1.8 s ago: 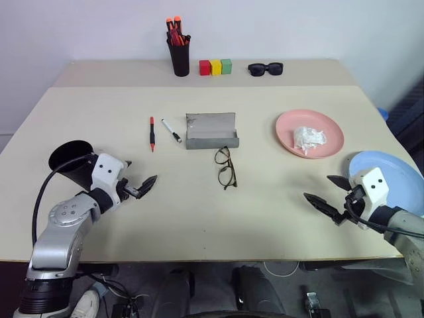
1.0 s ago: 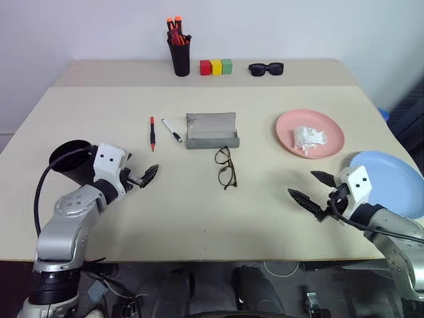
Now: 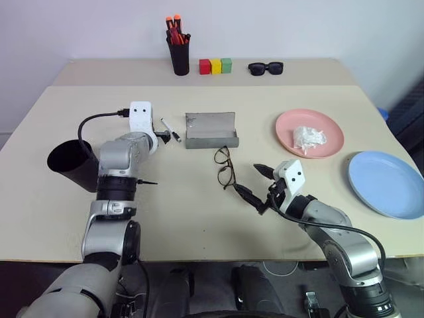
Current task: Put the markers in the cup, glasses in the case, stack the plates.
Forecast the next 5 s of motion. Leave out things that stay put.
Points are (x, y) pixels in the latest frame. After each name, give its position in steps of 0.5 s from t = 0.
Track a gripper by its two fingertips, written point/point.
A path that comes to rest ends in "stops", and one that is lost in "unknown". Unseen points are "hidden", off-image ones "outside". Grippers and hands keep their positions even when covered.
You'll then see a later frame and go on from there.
red and black marker: hidden (152, 134) hidden (45, 32) (34, 76) (41, 112) (93, 136) (127, 150) hidden hidden hidden
left gripper: (141, 131)/(170, 133) (147, 139)/(156, 139) (142, 127)/(146, 127) (50, 50)/(54, 48) (39, 91)/(43, 89) (36, 123)/(44, 120) (39, 133)/(63, 127) (48, 138)/(80, 130) (80, 145)/(106, 138) (113, 153)/(132, 147) (124, 152)/(132, 149)
right gripper: (233, 184)/(253, 164) (231, 184)/(251, 164) (231, 184)/(250, 164) (225, 171)/(245, 148) (222, 176)/(240, 151) (220, 179)/(237, 153) stops

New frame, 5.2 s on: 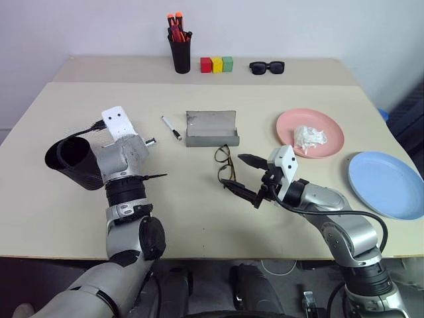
red and black marker: hidden (81, 52) (67, 81) (53, 109) (65, 145) (76, 156) stops
white marker with black cap: (172, 130) (172, 130) (172, 130) (172, 130) (172, 130) (172, 130) hidden hidden hidden (85, 42) (26, 94)
left gripper: (125, 150)/(130, 148) (81, 59)/(85, 58) (63, 89)/(73, 86) (44, 119)/(60, 115) (35, 127)/(71, 121) (88, 68)/(125, 72) (133, 109)/(160, 109) (164, 135)/(178, 133) (155, 118)/(161, 117) (91, 65)/(95, 64) (37, 118)/(42, 116)
right gripper: (220, 180)/(238, 156) (223, 176)/(240, 153) (220, 176)/(236, 151) (216, 175)/(232, 149) (215, 173)/(230, 147) (215, 166)/(233, 142) (219, 165)/(237, 143) (221, 167)/(239, 145) (220, 171)/(237, 148) (212, 178)/(228, 152) (204, 180)/(217, 152)

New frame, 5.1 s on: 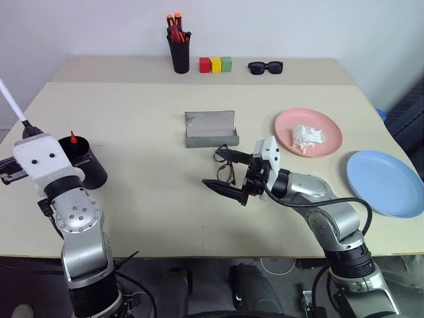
white marker with black cap: (14, 104) (49, 130) hidden hidden hidden hidden hidden hidden hidden hidden hidden
gray glasses case: (211, 131) (211, 131) (211, 131) (211, 131) (211, 131) (211, 131) (211, 130) (209, 127) (199, 120) (189, 144) (186, 159)
left gripper: (26, 129)/(31, 127) (31, 144)/(50, 138) (62, 118)/(93, 117) (125, 84)/(159, 95) (206, 118)/(226, 135) (197, 121)/(215, 139) (197, 126)/(211, 142) (199, 133)/(205, 143) (193, 135)/(195, 138) (180, 155)/(181, 161) (182, 160)/(180, 174)
right gripper: (202, 180)/(215, 152) (201, 180)/(214, 151) (204, 175)/(218, 148) (215, 169)/(232, 144) (244, 167)/(264, 147) (245, 175)/(266, 154) (242, 177)/(262, 156) (238, 177)/(260, 156) (238, 176)/(259, 156) (236, 173)/(256, 153) (231, 168)/(251, 153)

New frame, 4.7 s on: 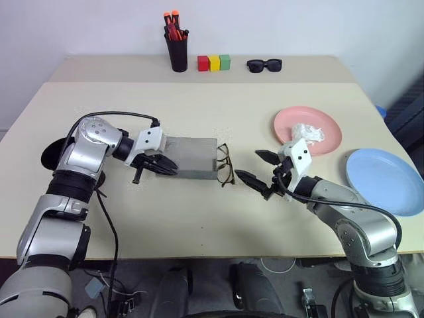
gray glasses case: (187, 158) (185, 159) (183, 159) (182, 160) (179, 160) stops
tortoiseshell eyeglasses: (225, 166) (225, 166) (222, 165) (221, 165) (223, 163) (237, 161) (241, 169) (242, 171) (243, 161) (219, 161) (189, 164)
left gripper: (178, 167)/(178, 174) (185, 156)/(182, 175) (177, 171)/(180, 191) (169, 181)/(176, 199) (165, 183)/(173, 199) (164, 183)/(173, 199) (170, 186)/(179, 202) (173, 186)/(181, 203) (171, 187)/(180, 203) (159, 186)/(171, 201) (146, 184)/(159, 198)
right gripper: (235, 170)/(255, 151) (228, 167)/(248, 154) (221, 163)/(230, 157) (215, 162)/(218, 159) (217, 161)/(219, 158) (232, 161)/(234, 158) (239, 169)/(241, 166) (239, 168)/(241, 166) (241, 158)/(243, 155) (218, 160)/(221, 155) (189, 164)/(192, 157)

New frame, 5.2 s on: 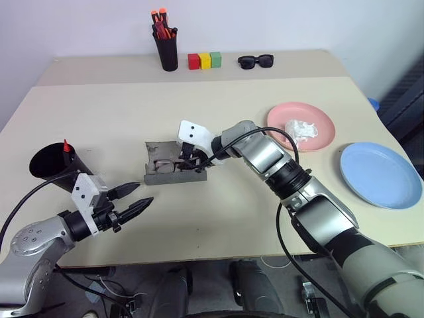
gray glasses case: (176, 162) (181, 161) (179, 162) (178, 164) (178, 172) (182, 172) stops
crumpled white tissue: (302, 133) (302, 133) (302, 133) (302, 133) (302, 133) (307, 134) (307, 134) (308, 134) (307, 137) (297, 148) (288, 158)
left gripper: (140, 184)/(154, 197) (154, 159)/(160, 164) (175, 121)/(178, 123) (175, 134)/(178, 137) (172, 158)/(175, 160) (192, 162)/(194, 165) (198, 164)/(200, 166) (199, 164)/(201, 166) (202, 162)/(203, 164) stops
right gripper: (178, 166)/(180, 158) (190, 152)/(195, 132) (227, 182)/(234, 161) (236, 184)/(246, 163) (244, 166)/(256, 148) (284, 143)/(301, 130) (299, 141)/(310, 132) (301, 141)/(308, 134) (301, 140)/(306, 135) (291, 148)/(300, 138) (280, 156)/(295, 141)

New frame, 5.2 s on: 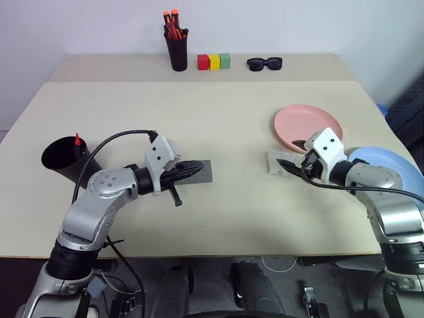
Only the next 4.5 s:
crumpled white tissue: (284, 162) (284, 163) (284, 163) (284, 163) (284, 163) (284, 163) (284, 163) (291, 160) (343, 163) (376, 178)
pink plate: (309, 129) (313, 127) (318, 125) (324, 123) (333, 117) (368, 155) (389, 178) (392, 180) (390, 180) (386, 178)
left gripper: (203, 162)/(205, 164) (203, 161)/(205, 164) (203, 161)/(205, 164) (204, 161)/(206, 164) (205, 160)/(207, 163) (212, 161)/(214, 164) (217, 161)/(218, 164) (216, 162)/(218, 165) (218, 164)/(220, 167) (195, 164)/(197, 167)
right gripper: (276, 159)/(292, 142) (288, 152)/(300, 140) (301, 148)/(308, 140) (312, 145)/(315, 141) (318, 141)/(321, 137) (347, 164)/(353, 157) (329, 175)/(339, 162) (287, 166)/(297, 154) (344, 168)/(349, 162) (365, 165)/(382, 152)

